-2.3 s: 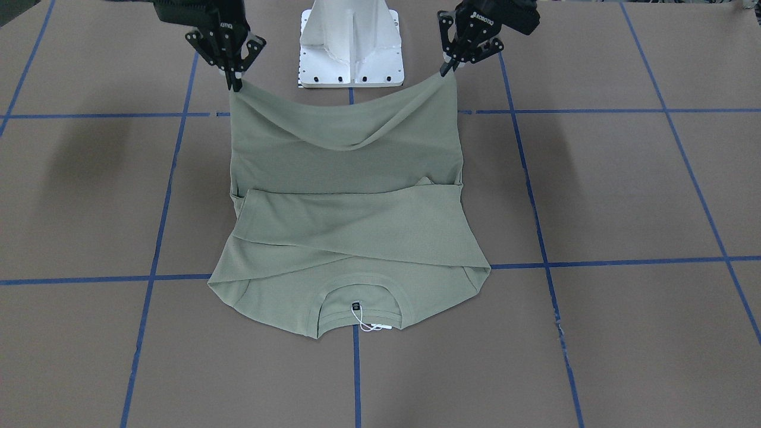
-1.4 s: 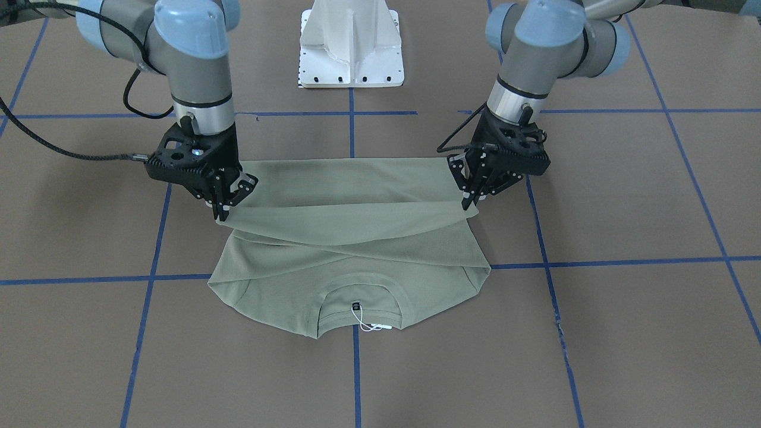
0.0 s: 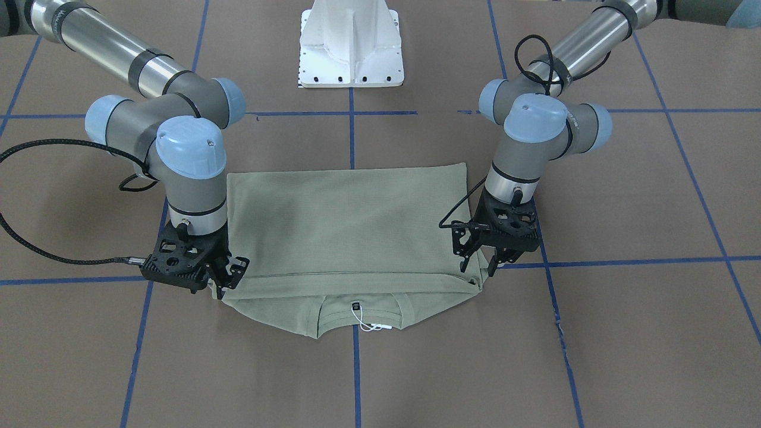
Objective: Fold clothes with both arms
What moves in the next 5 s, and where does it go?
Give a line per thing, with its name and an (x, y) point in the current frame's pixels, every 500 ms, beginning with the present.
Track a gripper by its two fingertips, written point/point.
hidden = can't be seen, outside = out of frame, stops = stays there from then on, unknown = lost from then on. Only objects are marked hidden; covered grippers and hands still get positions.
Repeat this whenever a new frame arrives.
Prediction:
sage green shirt: (351, 246) (351, 246) (351, 246) (352, 246) (357, 246) (362, 245) (368, 246) (397, 275) (414, 291) (430, 306) (436, 311)
robot's left gripper: (488, 274)/(465, 270) (503, 238)/(461, 228) (482, 199)/(452, 191) (468, 185)/(442, 178) (464, 180)/(448, 175) (463, 174)/(462, 174) (495, 195)/(494, 195) (542, 298)/(541, 298) (575, 377)/(574, 377) (581, 379)/(548, 370) (585, 358)/(532, 341)
robot's right gripper: (219, 295)/(198, 290) (234, 285)/(185, 279) (236, 283)/(186, 278) (237, 283)/(187, 277) (238, 282)/(188, 277) (239, 282)/(189, 277) (239, 282)/(189, 277) (241, 281)/(192, 276) (244, 282)/(194, 277) (277, 281)/(230, 274) (331, 270)/(295, 260)

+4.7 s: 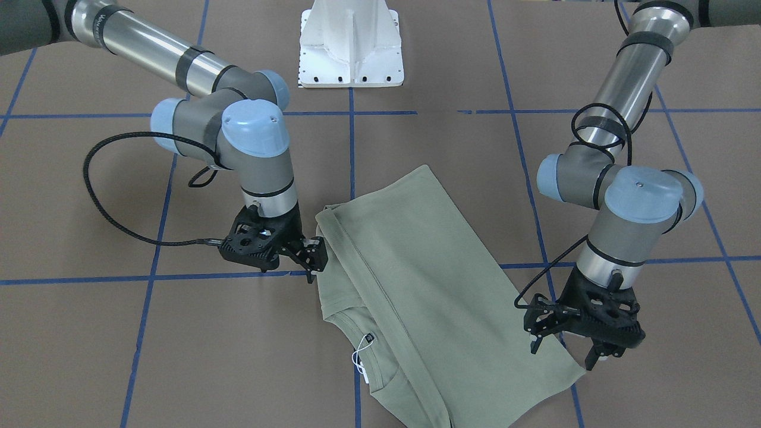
sage green shirt: (436, 311) (436, 311) (436, 311) (436, 311) (427, 303) (398, 275) (370, 248) (367, 244) (365, 239) stops
robot's left gripper: (581, 367)/(537, 354) (583, 356)/(531, 339) (579, 349)/(529, 332) (577, 348)/(527, 331) (578, 346)/(529, 329) (574, 344)/(525, 327) (571, 343)/(522, 326) (567, 342)/(519, 324) (562, 338)/(513, 320) (556, 334)/(509, 317) (550, 331)/(504, 314)
robot's right gripper: (306, 280)/(264, 270) (332, 265)/(298, 255) (326, 257)/(300, 249) (329, 252)/(307, 246) (322, 248)/(321, 248) (308, 213)/(308, 213) (298, 143)/(297, 143) (299, 126)/(297, 126) (315, 125)/(287, 124) (321, 125)/(283, 131) (316, 124)/(291, 130)

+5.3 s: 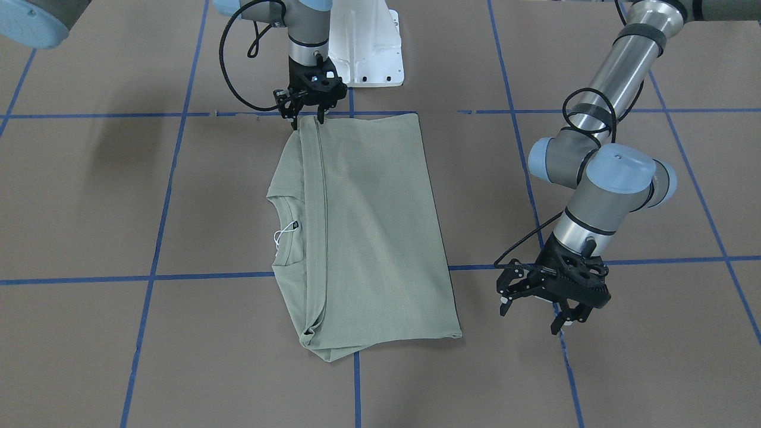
robot's left gripper: (550, 330)/(503, 313) (549, 330)/(503, 313) (549, 330)/(503, 313) (549, 330)/(503, 313) (548, 329)/(501, 312) (547, 328)/(501, 311) (547, 323)/(501, 305) (544, 321)/(498, 303) (532, 314)/(488, 297) stops
robot's right gripper: (320, 123)/(296, 128) (319, 123)/(302, 128) (313, 125)/(309, 126) (311, 123)/(311, 124) (287, 122)/(287, 122) (275, 116)/(274, 116) (301, 122)/(271, 122) (321, 161)/(280, 163) (313, 191)/(272, 195) (306, 190)/(266, 195) (289, 197)/(249, 201)

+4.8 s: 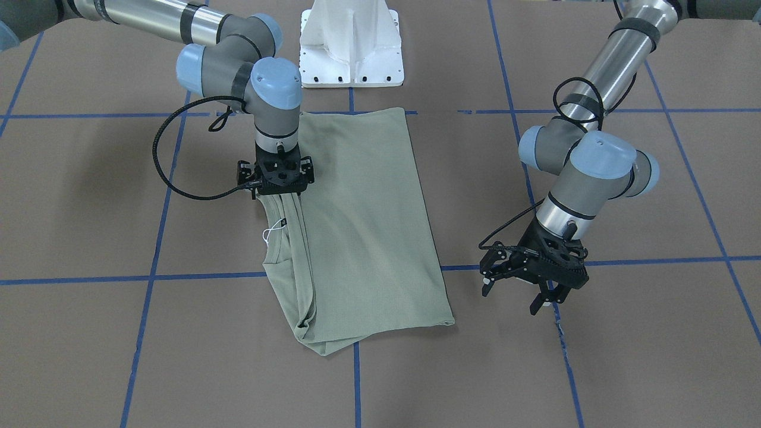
robot's left gripper: (529, 311)/(485, 294) (529, 310)/(485, 293) (528, 309)/(485, 292) (527, 309)/(483, 292) (502, 286)/(460, 271) (479, 198)/(445, 184) (452, 138)/(424, 129) (416, 118)/(391, 117) (401, 109)/(377, 108) (395, 110)/(372, 110) (395, 112)/(372, 111)
robot's right gripper: (296, 193)/(256, 197) (282, 203)/(240, 207) (261, 213)/(218, 216) (242, 226)/(197, 230) (271, 222)/(227, 226) (270, 180)/(234, 182) (268, 151)/(236, 152) (269, 148)/(237, 149) stops

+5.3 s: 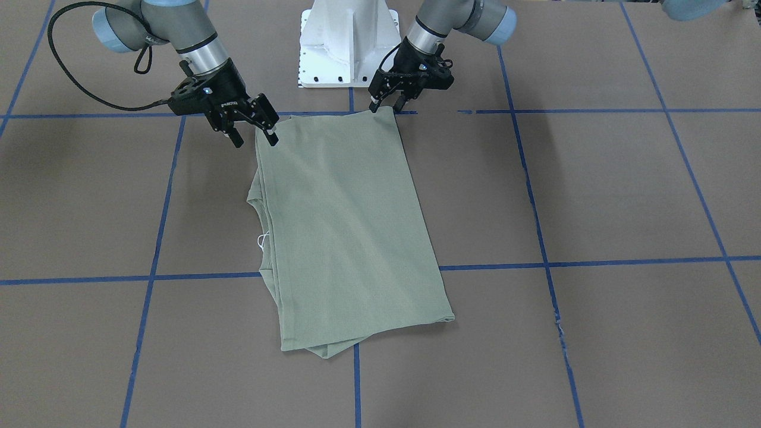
sage green shirt: (345, 231) (345, 231) (345, 231) (345, 231) (345, 231) (345, 231) (345, 231) (345, 231) (345, 231) (346, 220) (349, 169)
robot's left gripper: (395, 112)/(372, 112) (392, 114)/(374, 113) (391, 114)/(375, 114) (383, 115)/(382, 115) (383, 115)/(382, 115) (383, 115)/(381, 115) (383, 115)/(381, 115) (383, 114)/(381, 114) (382, 114)/(381, 114) (380, 105)/(379, 105) (387, 48)/(385, 47)
robot's right gripper: (275, 145)/(243, 147) (275, 145)/(244, 146) (276, 145)/(244, 146) (278, 143)/(247, 144) (290, 137)/(263, 133) (303, 132)/(277, 124) (302, 134)/(275, 126) (303, 137)/(280, 130) (304, 138)/(292, 134) (300, 133)/(298, 133) (303, 80)/(302, 79)

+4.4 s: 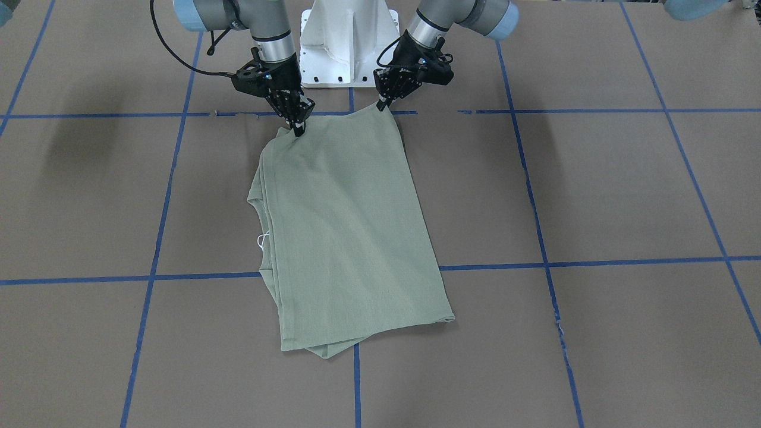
sage green shirt: (345, 231) (348, 179) (352, 150) (356, 175) (360, 199) (361, 201) (361, 203) (361, 205) stops
robot's left gripper: (381, 110)/(380, 110) (384, 62)/(382, 61) (397, 21)/(395, 21) (403, 94)/(401, 94) (431, 190)/(428, 190) (440, 227)/(438, 227) (457, 227)/(428, 223) (472, 223)/(429, 214) stops
robot's right gripper: (299, 135)/(298, 135) (304, 96)/(302, 96) (298, 47)/(296, 47) (309, 114)/(308, 114) (323, 196)/(322, 195) (328, 236)/(325, 235) (346, 240)/(319, 232) (366, 216)/(326, 208) (348, 228)/(307, 220) (299, 281)/(255, 271) (290, 302)/(242, 295)

